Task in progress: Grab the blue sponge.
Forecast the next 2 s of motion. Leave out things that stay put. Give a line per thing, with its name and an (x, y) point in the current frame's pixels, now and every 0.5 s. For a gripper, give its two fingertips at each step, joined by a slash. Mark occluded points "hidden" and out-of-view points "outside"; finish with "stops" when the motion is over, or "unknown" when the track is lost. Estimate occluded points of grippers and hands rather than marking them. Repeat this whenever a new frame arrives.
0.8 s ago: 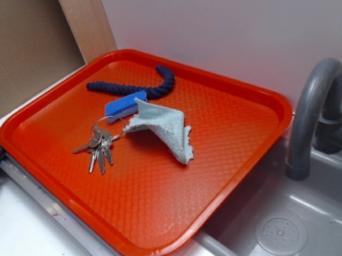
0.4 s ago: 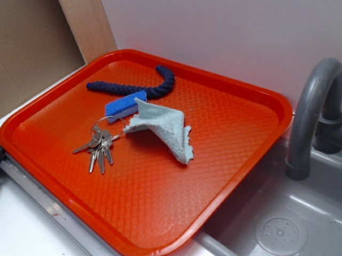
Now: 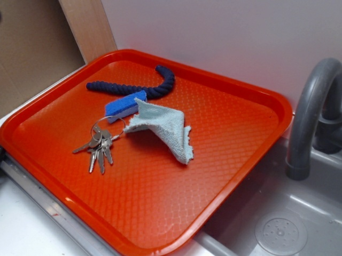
blue sponge: (126, 107) (126, 107) (126, 107) (122, 109) (100, 88)
keys on a wire ring: (100, 145) (100, 145) (100, 145) (97, 148) (94, 151)
robot's right gripper: outside (69, 46)/(81, 59) (111, 97)/(119, 111) (112, 117)/(122, 134) (90, 105)/(100, 117)

